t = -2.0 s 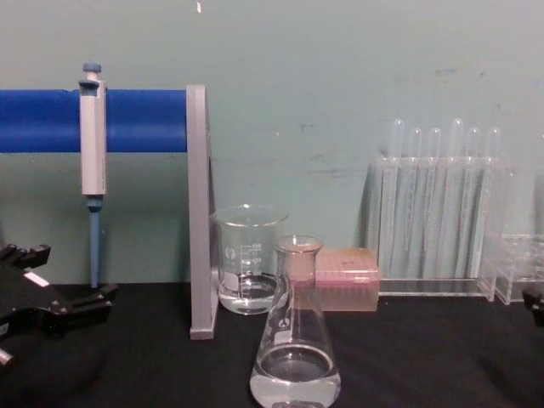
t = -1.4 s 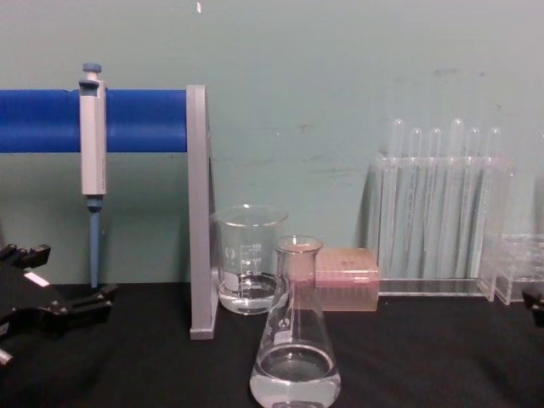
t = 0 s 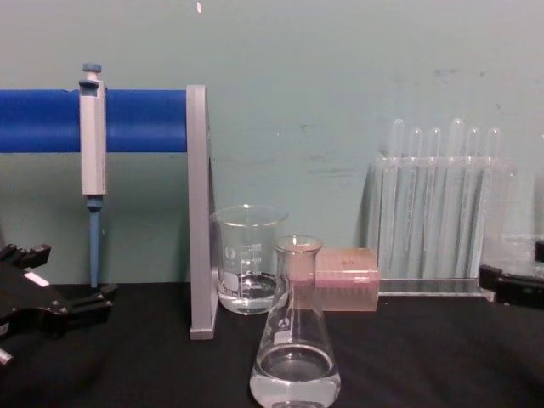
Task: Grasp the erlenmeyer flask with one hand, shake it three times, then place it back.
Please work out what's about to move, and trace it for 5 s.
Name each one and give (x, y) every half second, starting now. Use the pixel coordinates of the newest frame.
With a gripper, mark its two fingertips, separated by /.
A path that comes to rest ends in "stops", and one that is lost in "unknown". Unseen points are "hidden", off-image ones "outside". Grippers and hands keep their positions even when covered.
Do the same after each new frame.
glass erlenmeyer flask: (296, 333) (296, 333) (296, 333) (296, 333) (296, 333) (296, 333) (296, 333) (296, 333) (297, 332) (310, 295) (328, 249)
robot's right gripper: (485, 274)/(541, 249) (410, 288)/(460, 259) (334, 298)/(381, 269) (289, 296)/(335, 266) (265, 288)/(312, 259) (252, 285)/(298, 256) (250, 285)/(297, 255) (258, 279)/(289, 259) (264, 276)/(285, 263) (277, 232)/(300, 221) (302, 167)/(325, 158)

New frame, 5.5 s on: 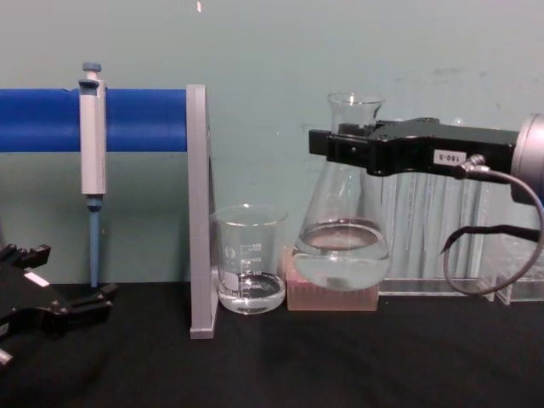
glass erlenmeyer flask: (345, 202) (344, 209) (339, 211) (318, 220) (297, 248) (286, 275) (281, 286) (300, 246) (355, 217) (369, 214) (372, 217)
robot's right gripper: (316, 137)/(340, 128) (315, 145)/(339, 136) (311, 146)/(334, 137) (287, 153)/(310, 143) (254, 174)/(274, 159) (244, 198)/(263, 178) (235, 209)/(252, 186) (257, 173)/(278, 158) (328, 149)/(355, 140) (379, 152)/(408, 146) (387, 157)/(416, 150)

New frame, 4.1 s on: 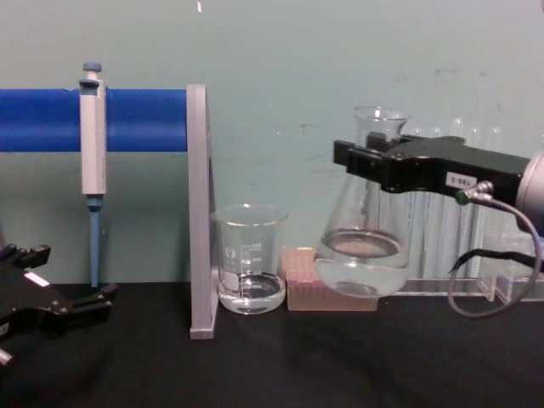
glass erlenmeyer flask: (367, 212) (370, 214) (372, 217) (366, 225) (327, 254) (289, 283) (264, 300) (263, 299) (272, 286) (326, 229) (378, 214)
robot's right gripper: (342, 148)/(369, 140) (386, 153)/(414, 147) (383, 156)/(411, 150) (338, 156)/(365, 148) (284, 169)/(308, 157) (237, 198)/(257, 178) (214, 226)/(230, 200) (205, 249)/(218, 217) (226, 202)/(244, 180) (299, 155)/(323, 146) (356, 147)/(384, 142)

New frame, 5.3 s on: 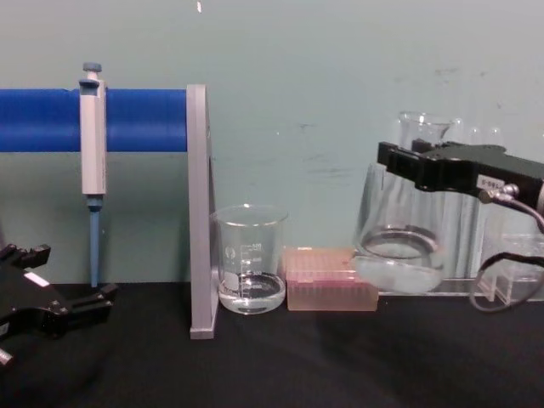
glass erlenmeyer flask: (407, 212) (428, 211) (426, 214) (398, 224) (369, 238) (353, 253) (336, 287) (342, 305) (349, 322) (354, 338) (354, 342)
robot's right gripper: (387, 150)/(415, 145) (409, 149)/(439, 145) (411, 151)/(440, 147) (377, 158)/(405, 152) (342, 170)/(368, 161) (325, 185)/(349, 174) (307, 220)/(330, 208) (304, 244)/(327, 232) (315, 260)/(338, 249) (322, 277)/(344, 265) (322, 285)/(345, 273)

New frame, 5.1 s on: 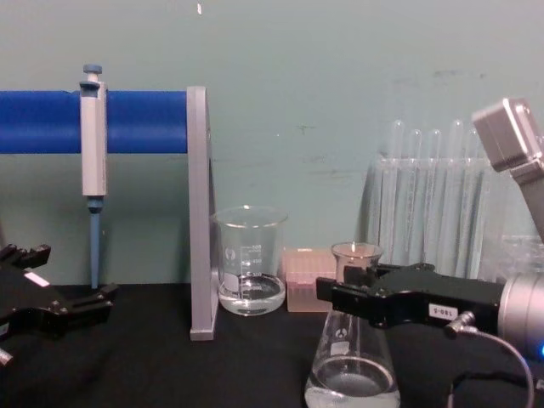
robot's right gripper: (322, 285)/(345, 273) (322, 287)/(345, 274) (312, 295)/(356, 271) (310, 295)/(358, 269) (335, 309)/(381, 277) (393, 304)/(439, 271) (454, 229)/(513, 213) (453, 244)/(518, 233) (447, 281)/(510, 267) stops

